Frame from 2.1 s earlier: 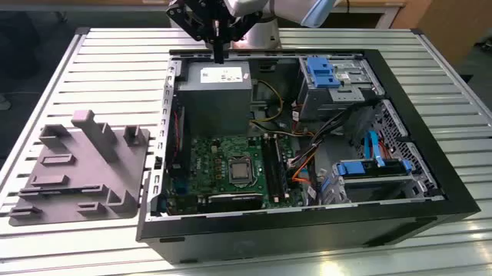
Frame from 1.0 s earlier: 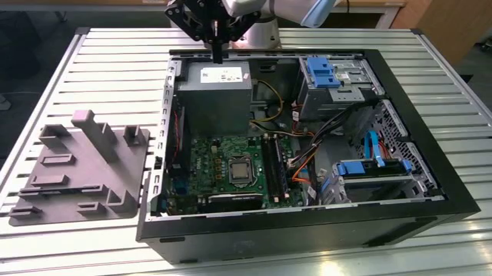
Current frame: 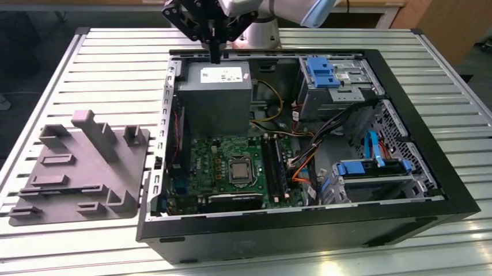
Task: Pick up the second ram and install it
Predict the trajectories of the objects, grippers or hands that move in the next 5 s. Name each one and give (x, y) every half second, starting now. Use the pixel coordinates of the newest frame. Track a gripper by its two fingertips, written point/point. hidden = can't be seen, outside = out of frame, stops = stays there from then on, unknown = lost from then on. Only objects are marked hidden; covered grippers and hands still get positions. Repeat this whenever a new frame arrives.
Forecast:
gripper: (217, 63)/(216, 63) (216, 63)/(215, 63) (214, 63)/(214, 63) (213, 63)/(212, 63) (212, 63)/(212, 63) (210, 63)/(210, 63) (209, 63)/(209, 63) (208, 63)/(208, 63) (207, 63)/(207, 63) stops

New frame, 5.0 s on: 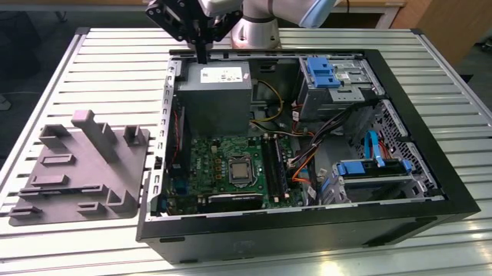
gripper: (204, 63)/(204, 63) (202, 63)/(202, 63) (201, 63)/(201, 63) (200, 63)/(199, 63) (198, 63)/(197, 63) (196, 63)/(195, 63) (193, 63)/(193, 63) (191, 64)/(191, 64) (189, 64)/(189, 64) (187, 64)/(187, 64) (185, 64)/(185, 64)

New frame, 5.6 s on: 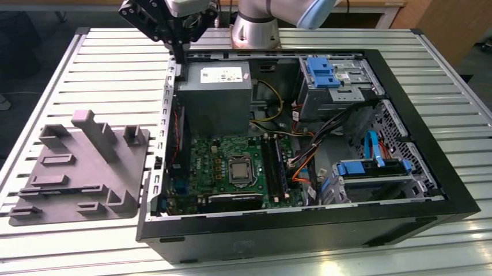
gripper: (183, 64)/(183, 64) (181, 64)/(181, 64) (179, 64)/(179, 64) (176, 64)/(175, 64) (173, 64)/(173, 64) (172, 64)/(171, 64) (170, 64)/(170, 64) (169, 64)/(168, 64) (167, 64)/(167, 64) stops

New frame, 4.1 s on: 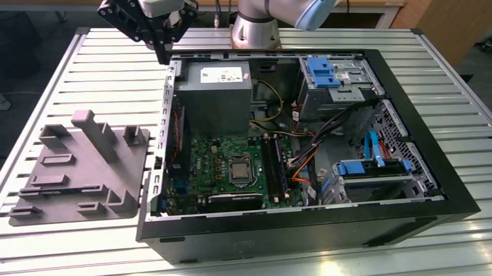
gripper: (167, 64)/(166, 64) (165, 64)/(165, 64) (164, 64)/(163, 64) (162, 64)/(162, 64) (161, 64)/(160, 64) (159, 64)/(158, 64) (157, 64)/(156, 64) (155, 64)/(155, 64) stops

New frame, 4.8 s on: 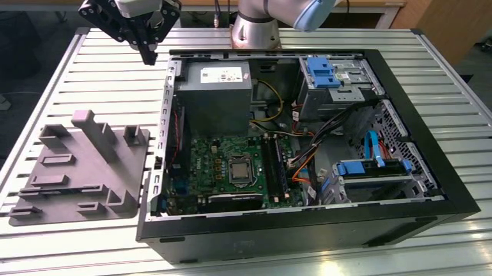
gripper: (152, 65)/(152, 65) (151, 65)/(150, 65) (149, 65)/(149, 65) (148, 65)/(147, 65) (146, 65)/(146, 65) (145, 65)/(145, 65) (144, 65)/(143, 65) (142, 65)/(142, 65) (141, 65)/(140, 65) stops

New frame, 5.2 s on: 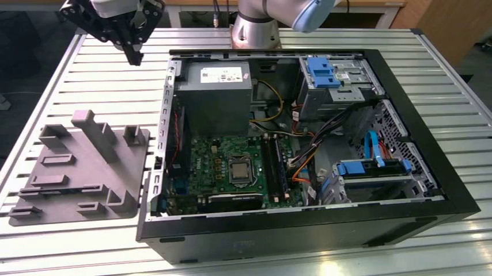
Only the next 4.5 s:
gripper: (138, 65)/(137, 65) (137, 65)/(136, 65) (135, 65)/(135, 65) (134, 65)/(133, 65) (132, 65)/(131, 65) (129, 65)/(129, 65) (127, 66)/(127, 66) (125, 67)/(124, 67) (123, 67)/(122, 67) (121, 68)/(120, 68)

